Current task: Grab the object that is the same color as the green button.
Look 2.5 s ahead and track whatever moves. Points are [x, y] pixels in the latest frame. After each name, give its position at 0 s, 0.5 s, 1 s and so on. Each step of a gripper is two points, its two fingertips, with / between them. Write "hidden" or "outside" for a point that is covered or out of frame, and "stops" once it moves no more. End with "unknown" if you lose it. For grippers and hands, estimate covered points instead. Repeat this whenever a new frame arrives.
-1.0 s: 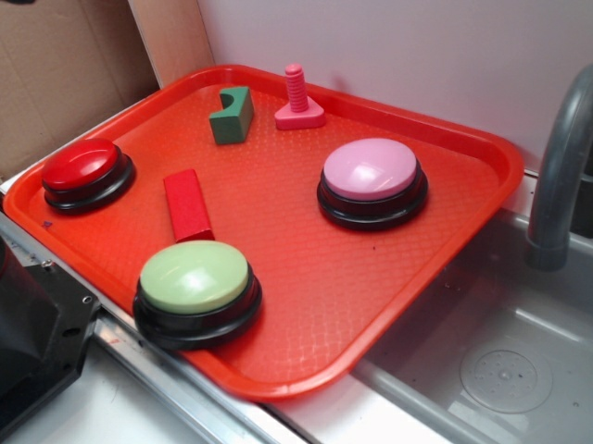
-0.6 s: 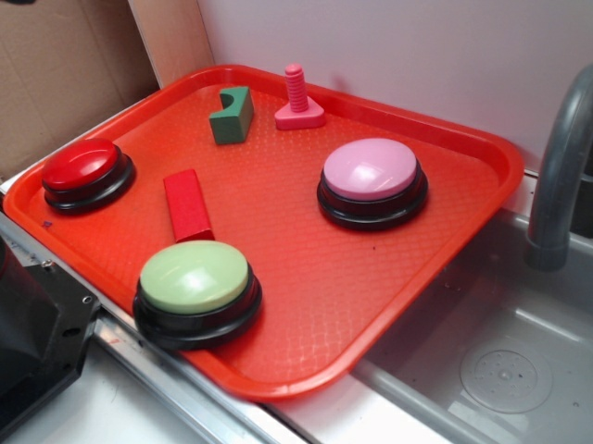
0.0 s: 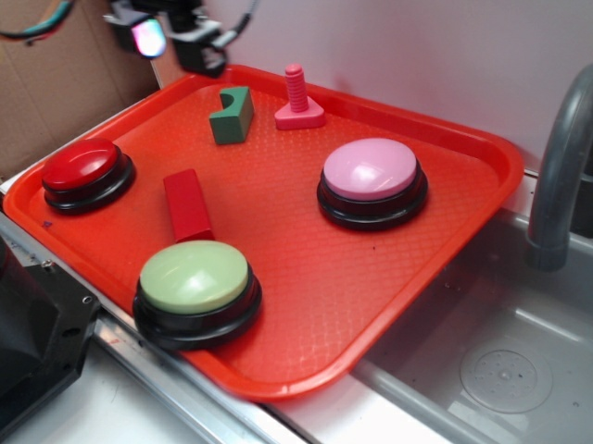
green arch block: [232, 115] [231, 115] [231, 117] [231, 119] [191, 83] [135, 26]
robot's right gripper: [154, 66]/[205, 80] [221, 107]/[261, 119] [215, 126]/[253, 142] [226, 137]/[256, 149] [183, 95]/[212, 106] [129, 44]/[162, 51]

